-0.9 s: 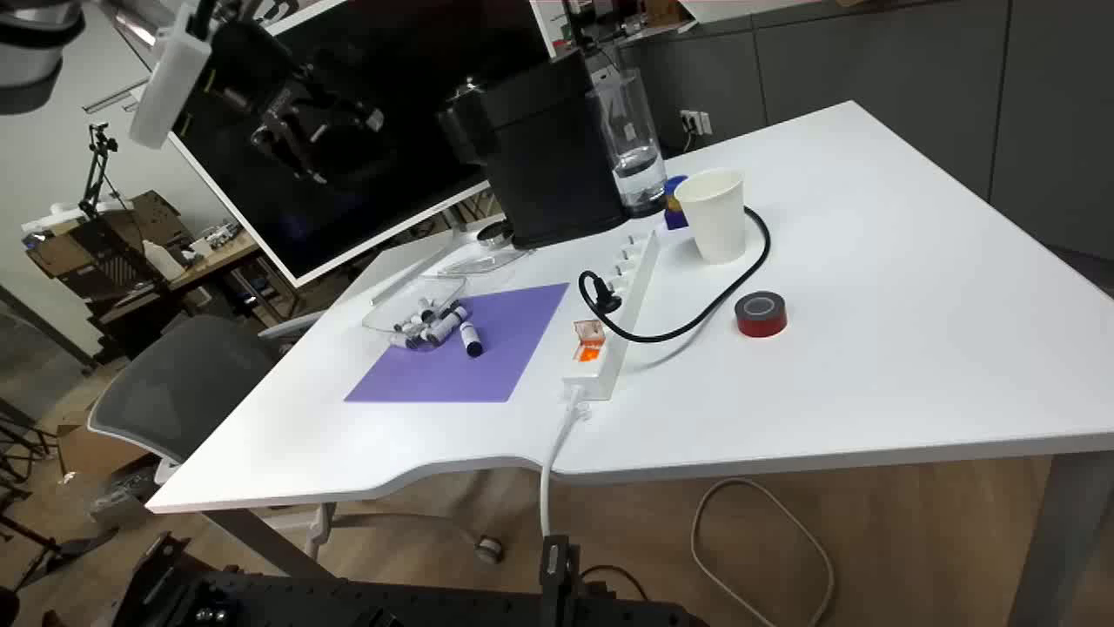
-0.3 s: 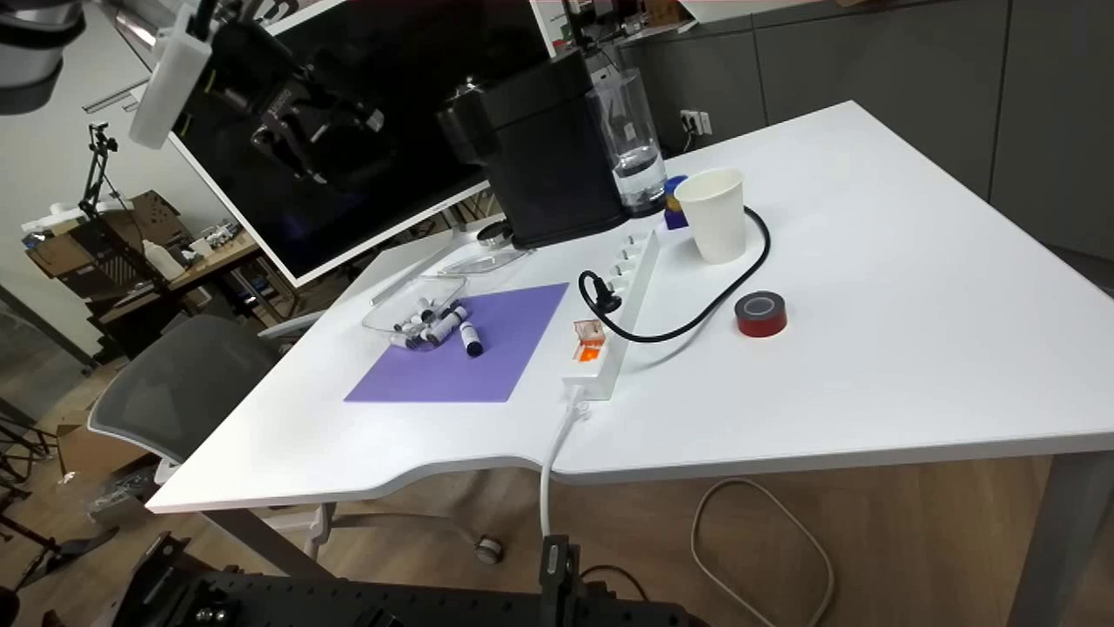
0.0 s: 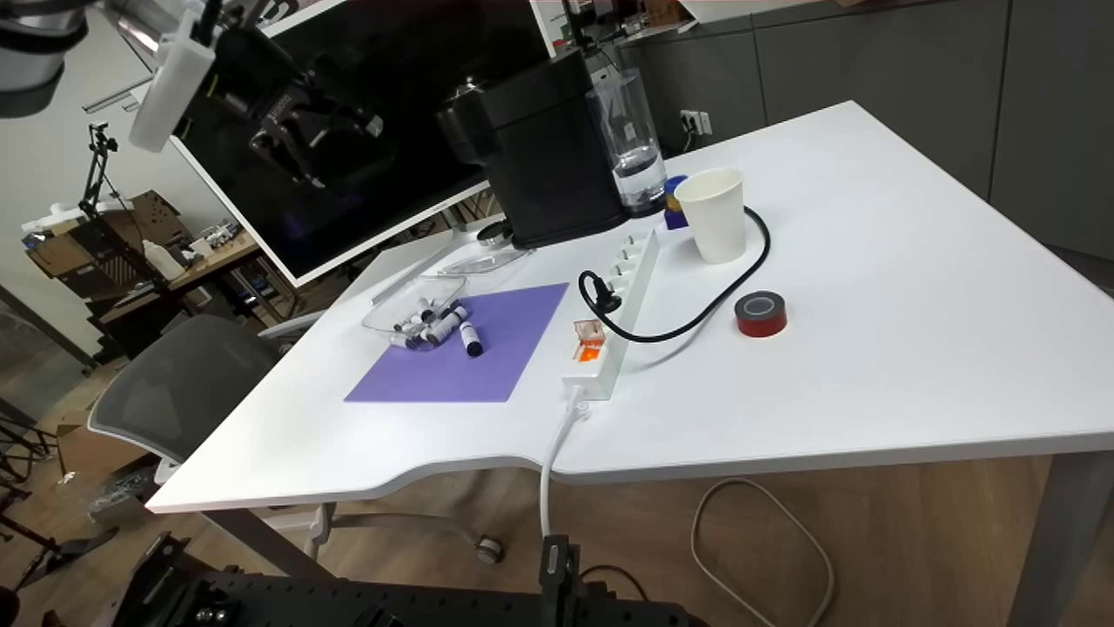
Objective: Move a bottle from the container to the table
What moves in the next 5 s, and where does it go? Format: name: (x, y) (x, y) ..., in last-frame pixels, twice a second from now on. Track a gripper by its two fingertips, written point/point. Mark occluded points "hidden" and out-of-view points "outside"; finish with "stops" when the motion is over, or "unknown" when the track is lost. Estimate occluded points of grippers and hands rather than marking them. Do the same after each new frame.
small white bottle with black cap: (423, 308) (423, 308) (423, 308) (423, 308) (423, 308) (423, 308) (422, 308) (424, 302) (431, 284) (447, 278) (465, 287)
black two-finger gripper: (322, 188)/(378, 134) (332, 251)/(386, 212) (339, 274)/(391, 242) (353, 283)/(406, 253) (370, 306)/(420, 279) (384, 316)/(430, 290) (402, 319)/(434, 296) (415, 307)/(431, 293) (423, 283)/(440, 275) (439, 275)/(458, 269) (458, 280)/(480, 275)

